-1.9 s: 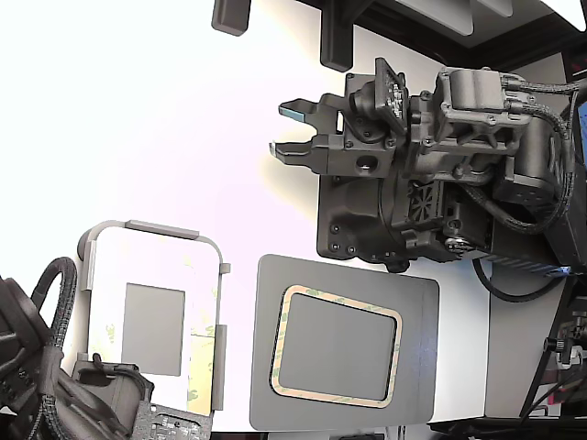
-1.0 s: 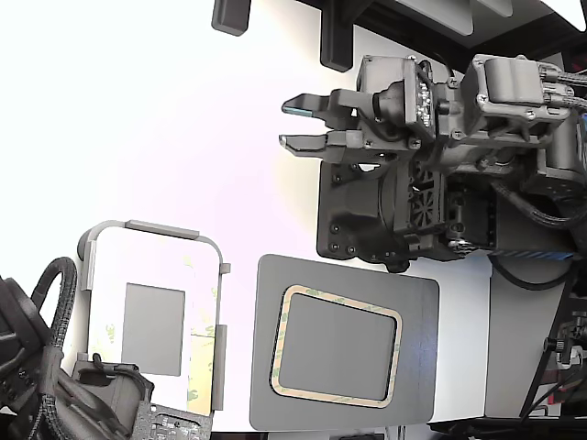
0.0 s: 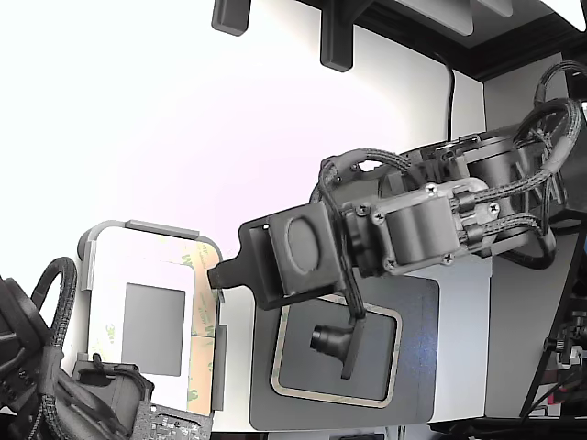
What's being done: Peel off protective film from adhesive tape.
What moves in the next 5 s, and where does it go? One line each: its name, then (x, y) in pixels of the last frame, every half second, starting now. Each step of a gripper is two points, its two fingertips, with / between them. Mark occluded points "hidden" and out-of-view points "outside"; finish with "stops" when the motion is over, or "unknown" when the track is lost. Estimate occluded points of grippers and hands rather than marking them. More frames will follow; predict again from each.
right gripper: (209, 277)/(219, 287) (188, 331)/(199, 335) (176, 365)/(189, 363) (168, 379)/(182, 374) (164, 384)/(179, 379) (165, 389)/(180, 381) (166, 388)/(180, 381) (166, 388)/(181, 381) (168, 387)/(182, 380) (169, 387)/(183, 380) (171, 392)/(185, 385)

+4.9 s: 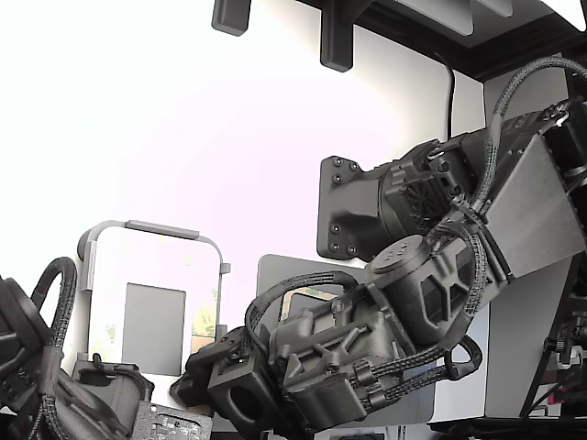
right gripper: (171, 391)/(185, 385) (172, 392)/(186, 386) (172, 393)/(187, 387) (172, 400)/(187, 393) (173, 404)/(187, 397) (173, 407)/(188, 399) stops

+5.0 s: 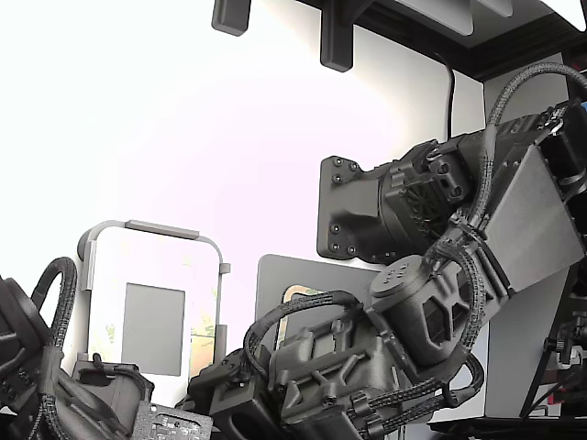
right gripper: (175, 410)/(190, 402) (174, 404)/(188, 397) (176, 402)/(189, 395) (177, 401)/(190, 394) (179, 399)/(192, 392) (178, 397)/(191, 391) (177, 397)/(190, 390) (175, 396)/(189, 390) (173, 393)/(187, 386) (182, 378)/(195, 371) (221, 328)/(228, 316)

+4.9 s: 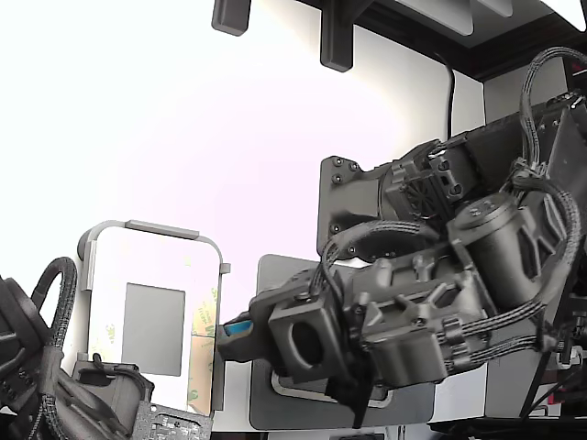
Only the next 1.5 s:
right gripper: (216, 344)/(225, 328) (237, 266)/(240, 270) (258, 189)/(255, 211) (279, 112)/(271, 153)

